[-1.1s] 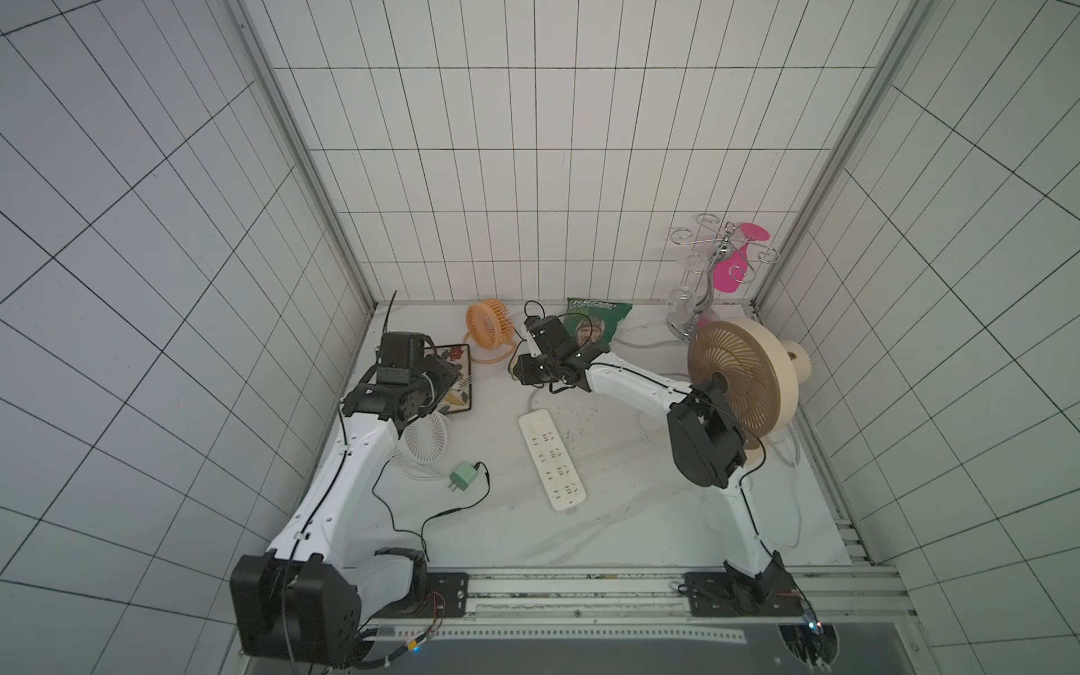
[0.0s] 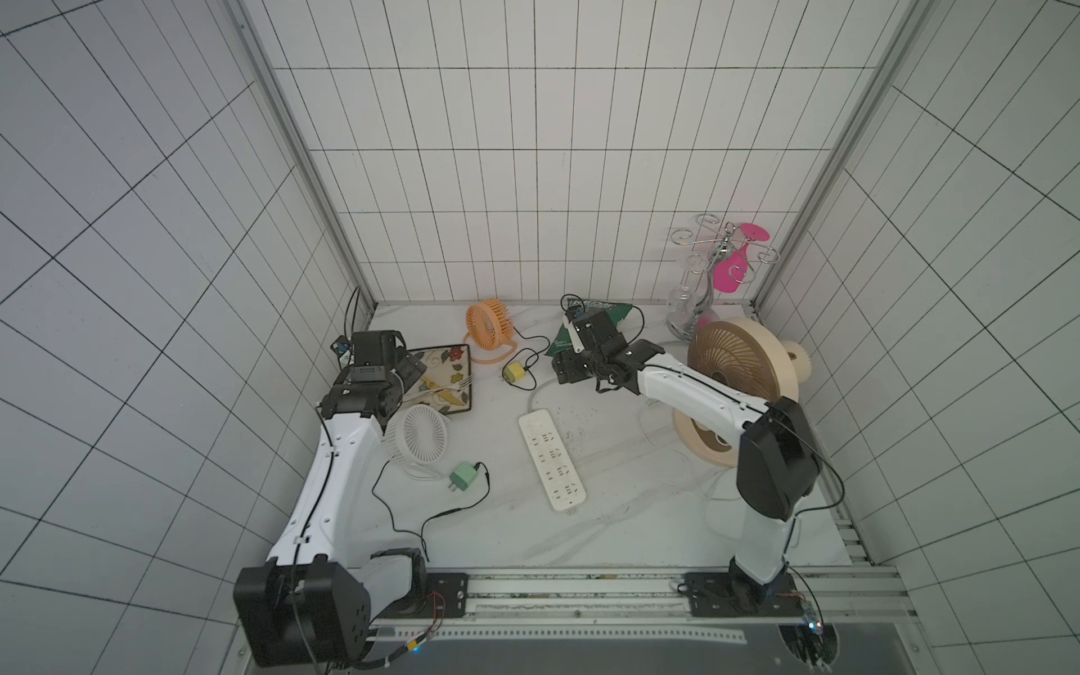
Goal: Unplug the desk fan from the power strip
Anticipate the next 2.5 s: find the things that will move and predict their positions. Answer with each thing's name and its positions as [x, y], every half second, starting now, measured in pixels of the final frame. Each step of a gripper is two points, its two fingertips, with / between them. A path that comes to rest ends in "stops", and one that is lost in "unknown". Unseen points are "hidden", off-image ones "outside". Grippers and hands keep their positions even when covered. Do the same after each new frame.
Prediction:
large beige desk fan: [744, 386] [746, 383] [768, 371] [773, 363] [786, 361] [786, 361]
small white fan: [418, 440] [420, 440] [420, 440] [422, 439] [425, 435] [464, 442]
left gripper: [425, 364]/[417, 376] [417, 390]/[408, 402] [418, 393]/[410, 403] [420, 393]/[412, 403] [425, 388]/[407, 370] [447, 376]/[415, 373]
right gripper: [552, 359]/[559, 380] [640, 424]/[645, 451] [688, 407]/[687, 432] [687, 398]/[687, 422] [699, 395]/[695, 418] [699, 395]/[695, 418]

